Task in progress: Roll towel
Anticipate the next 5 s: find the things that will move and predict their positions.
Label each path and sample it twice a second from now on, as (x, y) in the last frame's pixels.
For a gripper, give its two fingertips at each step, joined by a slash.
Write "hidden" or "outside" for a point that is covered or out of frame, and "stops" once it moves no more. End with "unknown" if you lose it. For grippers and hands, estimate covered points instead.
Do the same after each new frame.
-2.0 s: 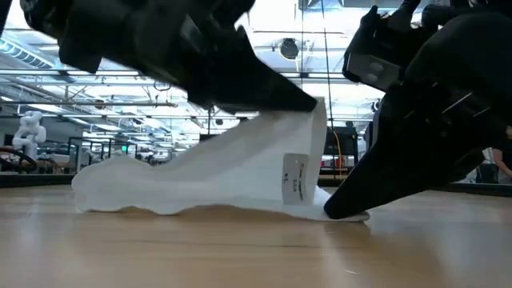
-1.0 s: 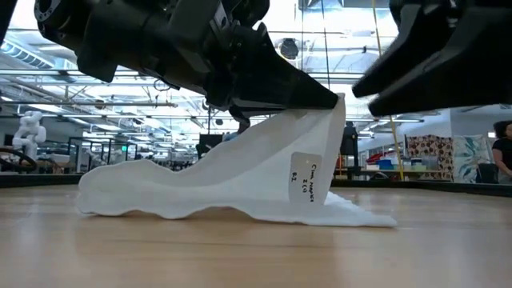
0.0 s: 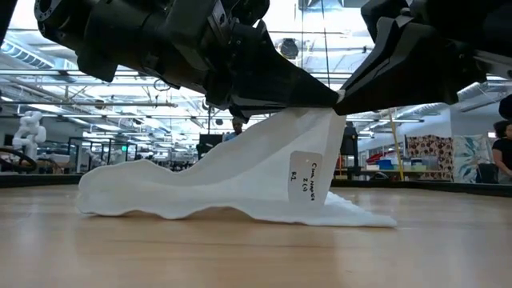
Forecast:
white cloth towel: (239, 175) (259, 180) (266, 181) (275, 178) (286, 179) (304, 197) (322, 198) (327, 197) stops
robot's left gripper: (333, 100)/(333, 99) (252, 133)/(243, 122) (160, 152)/(138, 162) (139, 179)/(126, 191) (147, 149)/(145, 151) (145, 155)/(142, 157) (144, 157)/(141, 160) (146, 160)/(143, 163) (190, 143)/(188, 146) (209, 192)/(207, 196) (208, 189)/(205, 193)
robot's right gripper: (334, 107)/(332, 106) (359, 114)/(359, 113) (365, 111)/(365, 111) (367, 102)/(367, 101) (439, 147)/(439, 147) (459, 164)/(458, 164) outside/(480, 177) outside/(500, 168) (483, 155)/(460, 154) outside (452, 164)/(452, 164)

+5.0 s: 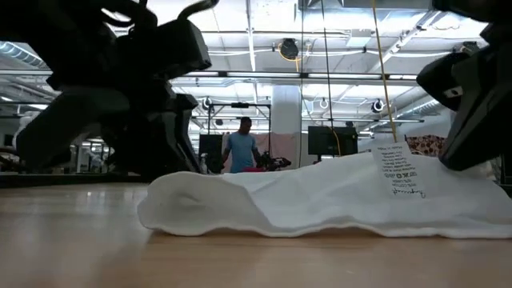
white cloth towel: (330, 198) (330, 198) (330, 200) (332, 205) (316, 208) (219, 210) (157, 211) stops
robot's left gripper: (208, 189)/(205, 193) (212, 185)/(210, 188) (223, 176)/(221, 179) (228, 173)/(226, 176) (236, 212)/(235, 216) (203, 222)/(200, 228) (145, 161)/(139, 163) (186, 120)/(183, 121) (199, 133)/(198, 135) stops
robot's right gripper: (452, 164)/(452, 164) outside (429, 145)/(429, 145) (489, 222)/(489, 222) outside (510, 169)/(510, 169) (351, 119)/(351, 119) (333, 181)/(333, 181) (334, 185)/(335, 184) (332, 185)/(334, 185) (330, 192)/(331, 192)

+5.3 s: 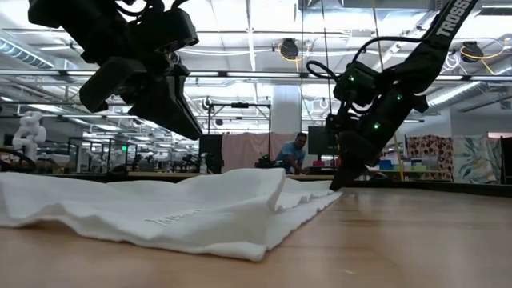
white cloth towel: (160, 209) (160, 209) (162, 208) (162, 208) (162, 208) (169, 207) (186, 203) (194, 204) (202, 204) (207, 205) (209, 206)
robot's left gripper: (199, 135)/(197, 137) (199, 135)/(197, 137) (198, 136)/(196, 138) (198, 136)/(196, 138) (198, 136)/(196, 138) (195, 140)/(193, 142) (186, 155)/(184, 156) (167, 205)/(163, 207) (147, 172)/(141, 174) (126, 217)/(119, 220) (133, 213)/(125, 215)
robot's right gripper: (330, 191)/(331, 190) (330, 190)/(331, 190) (323, 184)/(324, 184) (325, 185)/(326, 185) (325, 185)/(326, 185) (328, 177)/(328, 177) (333, 166)/(333, 166) (333, 159)/(333, 159) (333, 159)/(333, 159) (338, 163)/(338, 163) (340, 162)/(341, 160)

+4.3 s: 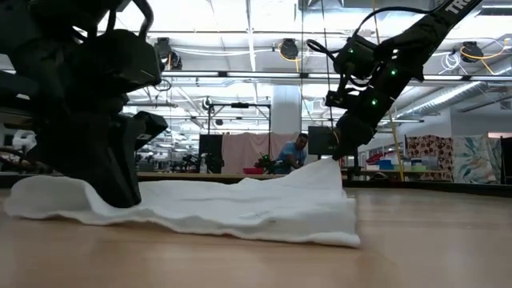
white cloth towel: (206, 204) (208, 206) (210, 207) (212, 209) (213, 209) (223, 210) (223, 211) (228, 211) (211, 214) stops
robot's left gripper: (123, 216)/(116, 218) (128, 216)/(120, 218) (138, 210)/(131, 212) (158, 153)/(151, 153) (153, 201)/(145, 202) (133, 231)/(124, 232) (151, 218)/(142, 218) (183, 214)/(176, 215) (171, 218)/(163, 218) (223, 146)/(219, 146) (195, 144)/(189, 143)
robot's right gripper: (333, 159)/(333, 159) (339, 163)/(339, 162) (337, 164)/(340, 162) (341, 176)/(342, 176) (338, 185)/(338, 185) (342, 187)/(342, 187) (328, 183)/(328, 183) (321, 191)/(321, 191) (315, 187)/(315, 187) (309, 172)/(309, 172) (334, 142)/(333, 143)

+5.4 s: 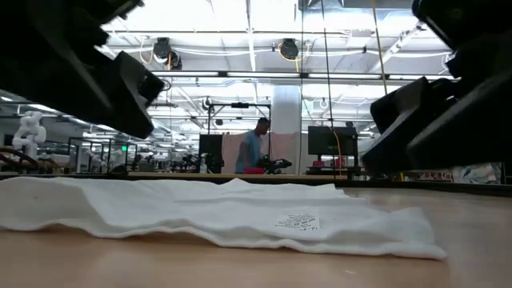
white cloth towel: (208, 214) (208, 214) (207, 215) (205, 217) (204, 217) (217, 216) (235, 201) (234, 205) (236, 188) (230, 135) (229, 168)
robot's left gripper: (147, 132)/(104, 117) (62, 106)/outside (15, 128)/outside (37, 165)/outside (30, 201)/outside outside (31, 161)/(25, 160) outside outside outside (32, 130)/(26, 129)
robot's right gripper: (408, 160)/(366, 168) (456, 234)/(364, 182) (441, 276)/(385, 232) (419, 276)/(399, 258) (408, 270)/(402, 264) (443, 254)/(436, 250) (474, 188)/(472, 188) outside (474, 165)/(473, 165) (506, 19)/(504, 21) (407, 105)/(406, 105)

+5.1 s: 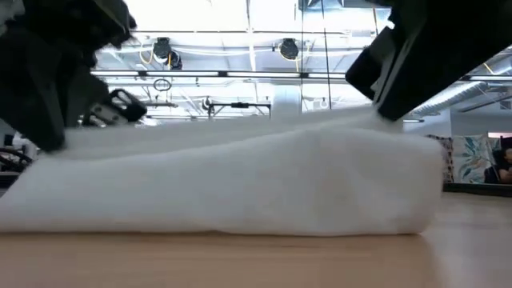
white cloth towel: (230, 179) (224, 192) (212, 204) (211, 204) (208, 204) (208, 204) (211, 205) (219, 199) (228, 191) (229, 186) (232, 181)
robot's left gripper: (44, 154)/(39, 153) (76, 176)/(73, 175) (87, 181)/(84, 180) (112, 175)/(100, 172) (135, 94)/(106, 73) (92, 132)/outside (109, 193)/(13, 232) (104, 207)/(95, 209) (121, 172)/(118, 170) (128, 169)/(126, 167) (113, 172)/(111, 170)
robot's right gripper: (394, 121)/(393, 121) (376, 154)/(375, 154) (367, 187)/(359, 184) (387, 118)/(356, 124) (336, 233)/(322, 206) (326, 253)/(320, 222) (331, 257)/(323, 226) (416, 183)/(361, 154) (372, 177)/(342, 150) (353, 232)/(333, 193) (352, 225)/(351, 224)

